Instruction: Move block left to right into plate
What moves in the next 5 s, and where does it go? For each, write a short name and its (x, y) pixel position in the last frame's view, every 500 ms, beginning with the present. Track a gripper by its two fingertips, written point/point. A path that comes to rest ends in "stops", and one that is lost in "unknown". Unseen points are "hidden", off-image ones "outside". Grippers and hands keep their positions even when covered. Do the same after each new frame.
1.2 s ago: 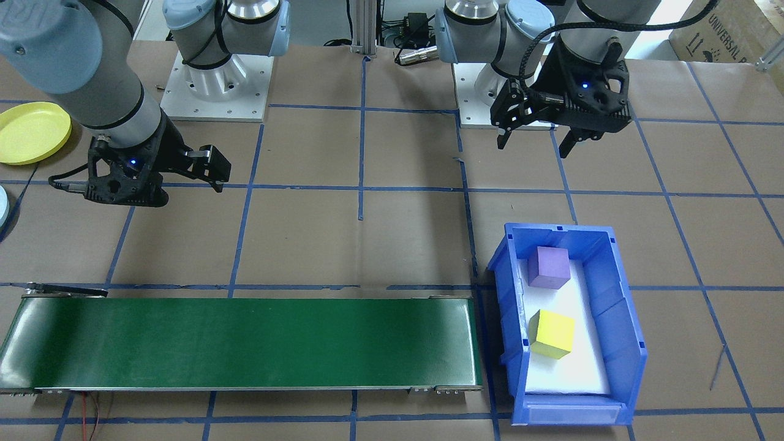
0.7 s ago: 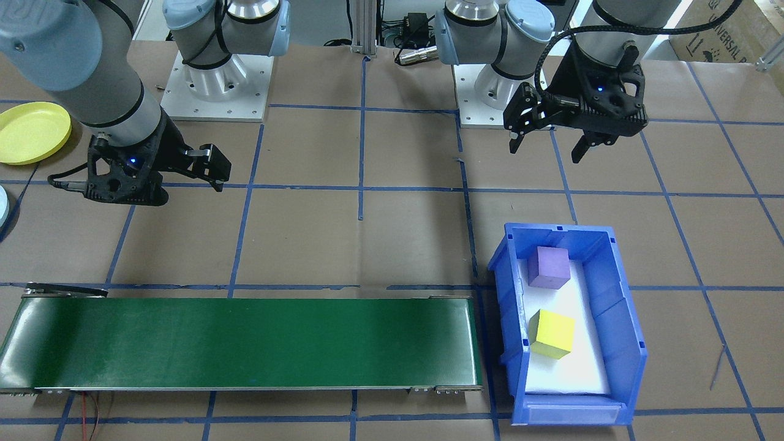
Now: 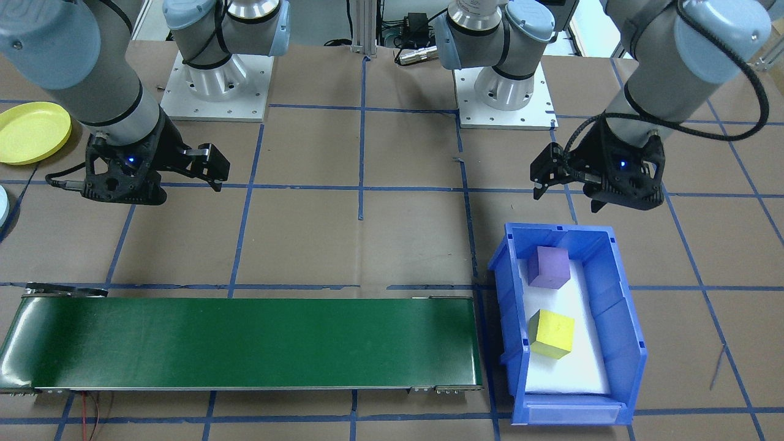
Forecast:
purple cube: (549, 267) (549, 267) (549, 267) (549, 267) (563, 254) (578, 240) (552, 255) (477, 304) (438, 314) (409, 313) (386, 313)
robot's left gripper: (591, 208)/(538, 196) (595, 253)/(546, 241) (575, 268)/(531, 257) (556, 276)/(520, 267) (550, 280)/(528, 275) (583, 260)/(555, 254) (574, 263)/(541, 256) (486, 323)/(458, 316) (461, 317)/(411, 305) (487, 319)/(433, 309) (583, 331)/(527, 318)
robot's right gripper: (217, 187)/(160, 184) (207, 193)/(148, 189) (200, 189)/(139, 184) (189, 173)/(126, 168) (185, 174)/(122, 168) (182, 172)/(120, 166) (169, 175)/(108, 167) (176, 163)/(115, 156) stops

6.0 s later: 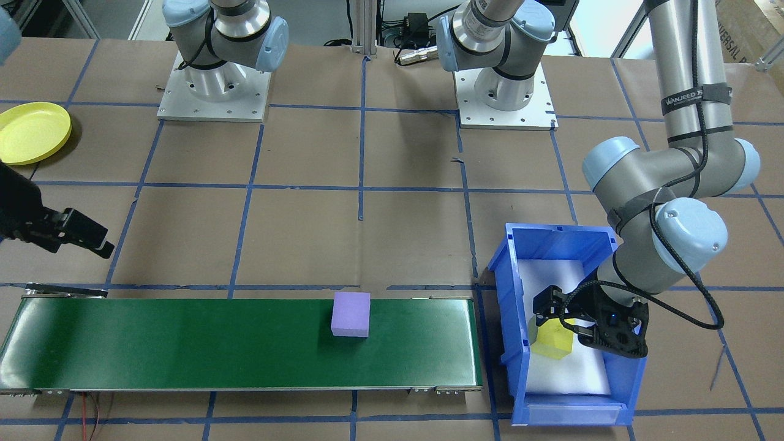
purple cube: (350, 314) (330, 314) (310, 314) (290, 314) (270, 314) (250, 314) (230, 315) (210, 315) (191, 314) (173, 314) (155, 314)
yellow cube: (552, 333) (560, 331) (568, 330) (556, 324) (481, 309) (454, 322) (428, 336) (404, 344) (384, 344) (365, 344) (345, 344)
robot's left gripper: (587, 335)/(539, 322) (578, 335)/(535, 324) (567, 338)/(547, 334) (578, 319)/(554, 314) (491, 308)/(467, 301) (477, 341)/(426, 323) (479, 319)/(428, 305) (529, 225)/(473, 213) (562, 140)/(505, 133) (559, 137)/(503, 131) (556, 146)/(500, 138)
robot's right gripper: (107, 258)/(59, 253) (103, 315)/(59, 317) (136, 317)/(97, 324) (149, 318)/(114, 327) (151, 318)/(117, 327) (152, 317)/(118, 326) (151, 317)/(116, 325) (151, 316)/(116, 324) (150, 316)/(115, 324) (148, 316)/(114, 323) (147, 315)/(112, 317)

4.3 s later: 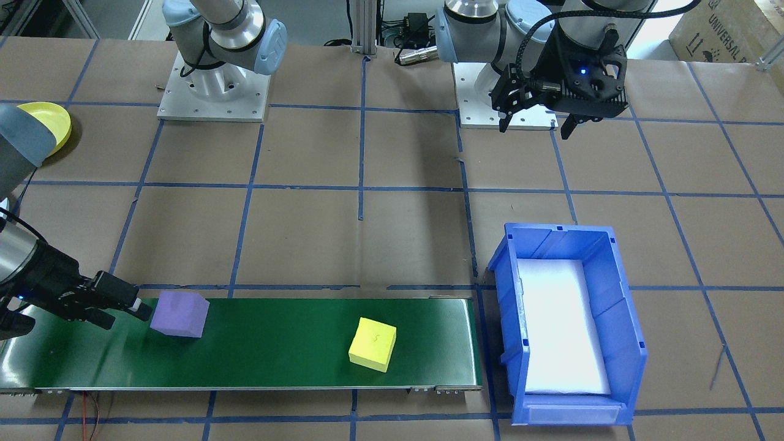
purple cube: (180, 314) (162, 314) (144, 315) (132, 314) (125, 314) (99, 315) hidden hidden hidden hidden hidden
yellow cube: (372, 344) (353, 344) (333, 344) (316, 344) (301, 344) (274, 344) (256, 344) (237, 344) (219, 344) (196, 344) (172, 344)
robot's left gripper: (561, 136)/(504, 129) (557, 140)/(501, 133) (556, 161)/(499, 149) (558, 162)/(501, 152) (558, 159)/(501, 152) (565, 156)/(507, 149) (583, 155)/(523, 152) (587, 156)/(526, 153) (594, 157)/(534, 155) stops
robot's right gripper: (149, 316)/(114, 324) (147, 316)/(113, 319) (147, 316)/(111, 317) (148, 320)/(113, 321) (145, 322)/(134, 322) (119, 321)/(110, 321) (1, 270)/outside outside outside outside outside

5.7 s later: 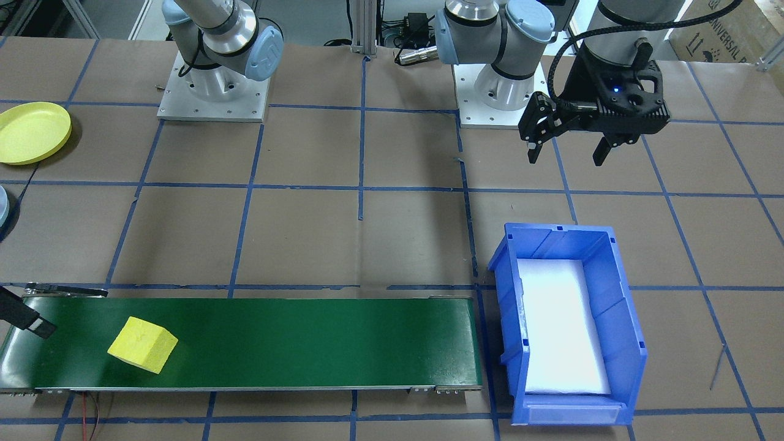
yellow cube: (142, 344) (124, 344) (104, 344) (83, 344) (52, 301) (20, 256) (12, 181) (7, 112) (32, 116) (40, 118) (40, 118)
robot's right gripper: (49, 331)/(25, 314) (81, 350)/(57, 333) (95, 355)/(69, 340) (100, 354)/(89, 348) (59, 335)/(47, 330) (38, 234)/(25, 232) (21, 154)/(6, 151) (28, 115)/(1, 107) (38, 113)/(7, 101) (23, 135)/outside (77, 202)/(32, 186)

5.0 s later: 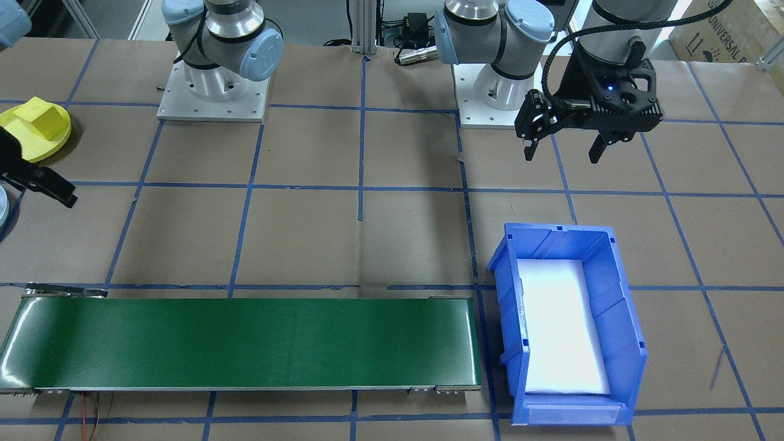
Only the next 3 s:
robot's right gripper: (75, 202)/(30, 186) (195, 133)/(141, 121) (215, 95)/(156, 85) (220, 117)/(161, 110) (219, 131)/(161, 125) stops

